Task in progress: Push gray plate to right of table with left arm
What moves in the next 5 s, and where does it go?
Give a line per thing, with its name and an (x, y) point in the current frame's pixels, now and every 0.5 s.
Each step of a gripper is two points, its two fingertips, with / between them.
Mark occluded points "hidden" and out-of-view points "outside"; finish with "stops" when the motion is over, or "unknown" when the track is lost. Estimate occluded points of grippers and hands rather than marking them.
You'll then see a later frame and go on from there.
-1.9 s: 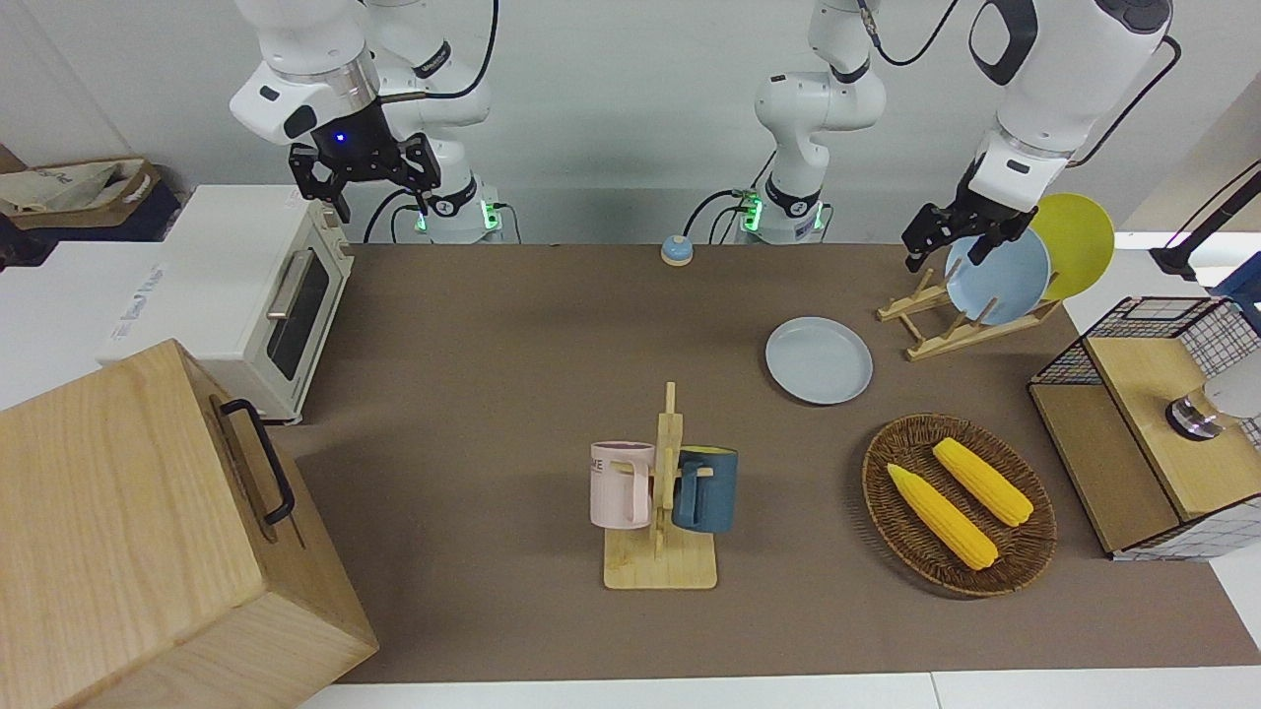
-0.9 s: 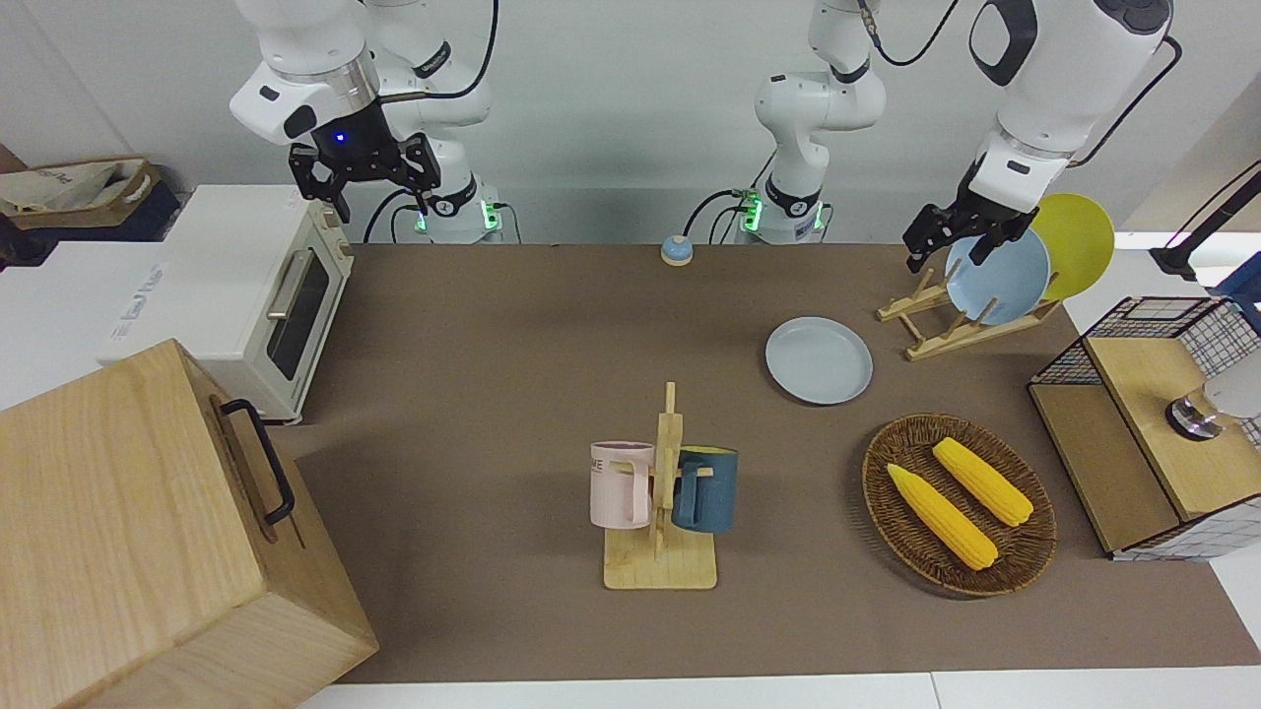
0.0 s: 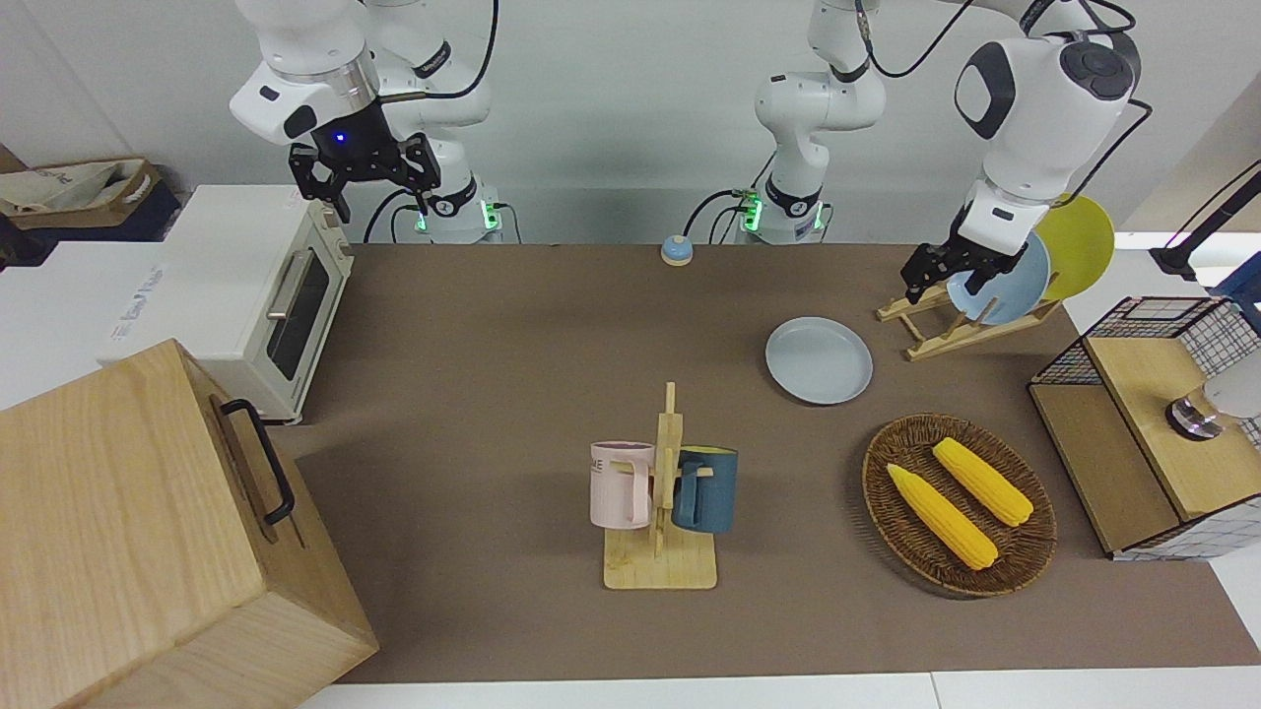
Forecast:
gray plate: (818, 360) (818, 360) (818, 360) (818, 360) (818, 360) (819, 358) (820, 356) (818, 358) (793, 361) (755, 364) (715, 365)
robot's left gripper: (913, 300)/(967, 291) (888, 320)/(938, 311) (863, 330)/(909, 322) (849, 337)/(893, 329) (845, 345)/(886, 338) (861, 347)/(866, 346) (863, 347)/(864, 347) (862, 347)/(863, 347) (832, 351)/(834, 350) (801, 351)/(802, 351) (753, 350)/(754, 349)

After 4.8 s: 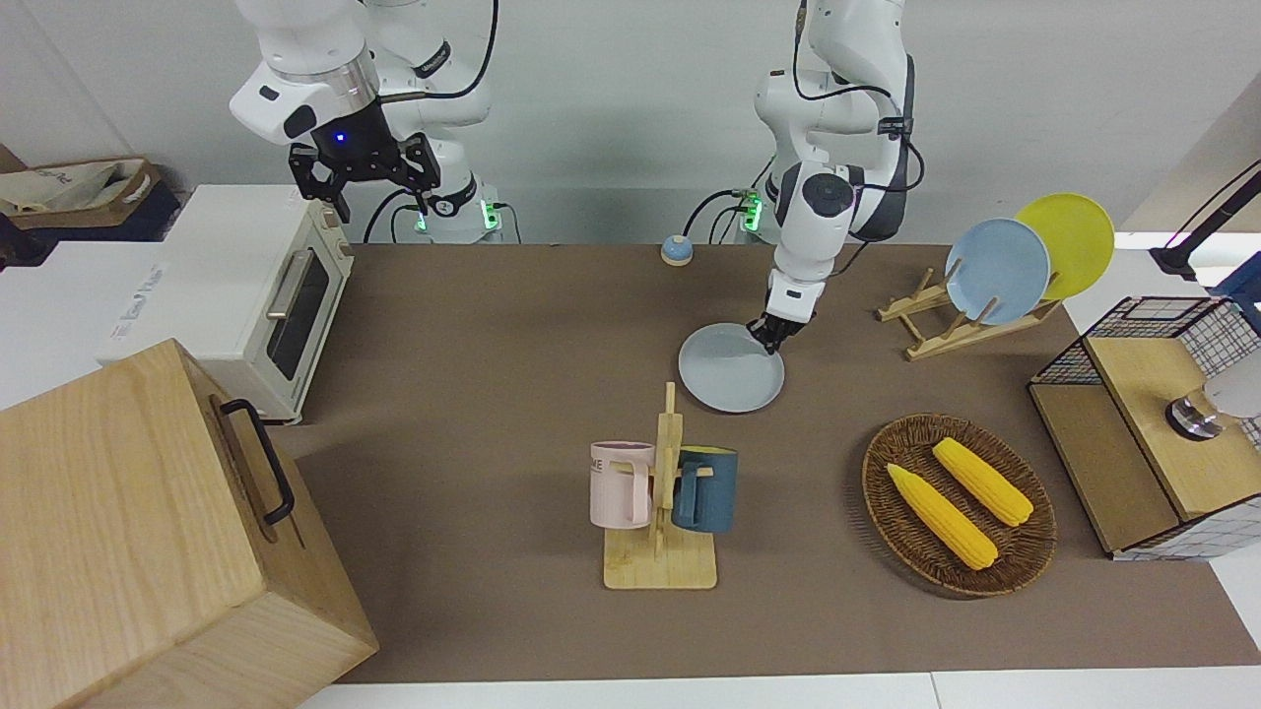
gray plate: (731, 366) (692, 364) (653, 362) (623, 360) (612, 359) (601, 359) stops
robot's left gripper: (773, 351)/(774, 350) (723, 346)/(724, 346) (682, 342)/(683, 341) (660, 337)/(661, 336) (645, 334)/(646, 334) (638, 335)/(639, 334) (634, 336)/(649, 327) (626, 334)/(664, 311) (687, 311)/(731, 290) (800, 274)/(852, 259) (874, 259)/(929, 249)

